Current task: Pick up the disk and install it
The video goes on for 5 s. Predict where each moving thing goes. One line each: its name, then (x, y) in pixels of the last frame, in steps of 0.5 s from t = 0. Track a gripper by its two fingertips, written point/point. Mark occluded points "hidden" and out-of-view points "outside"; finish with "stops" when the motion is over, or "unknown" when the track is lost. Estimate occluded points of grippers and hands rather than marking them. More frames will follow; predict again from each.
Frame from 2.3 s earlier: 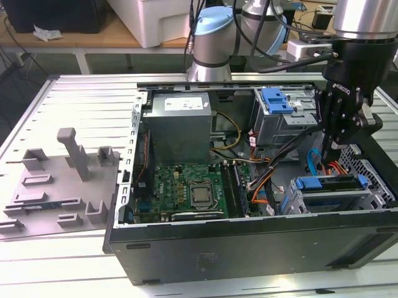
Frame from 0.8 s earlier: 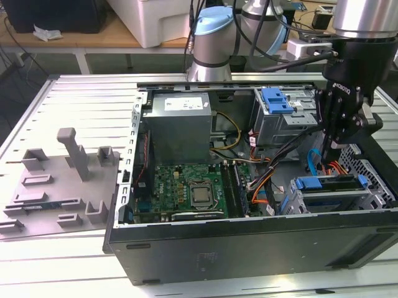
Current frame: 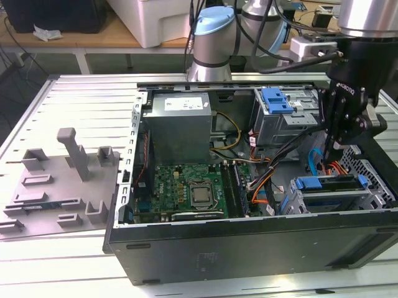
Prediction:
gripper: (331, 155)/(333, 157) (330, 155)/(332, 157) (330, 154)/(332, 157) (334, 158)/(335, 161) (336, 160)/(338, 163) (336, 160)/(338, 163) (337, 161)/(339, 164) (339, 164)/(341, 167) (339, 165)/(341, 168) stops

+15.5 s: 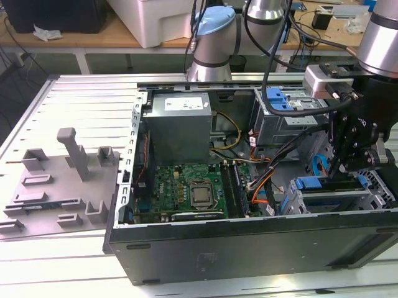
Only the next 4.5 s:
gripper: (336, 174)/(337, 177) (335, 174)/(337, 177) (334, 169)/(340, 181) (338, 162)/(345, 175) (341, 157)/(349, 170) (342, 156)/(350, 168) stops

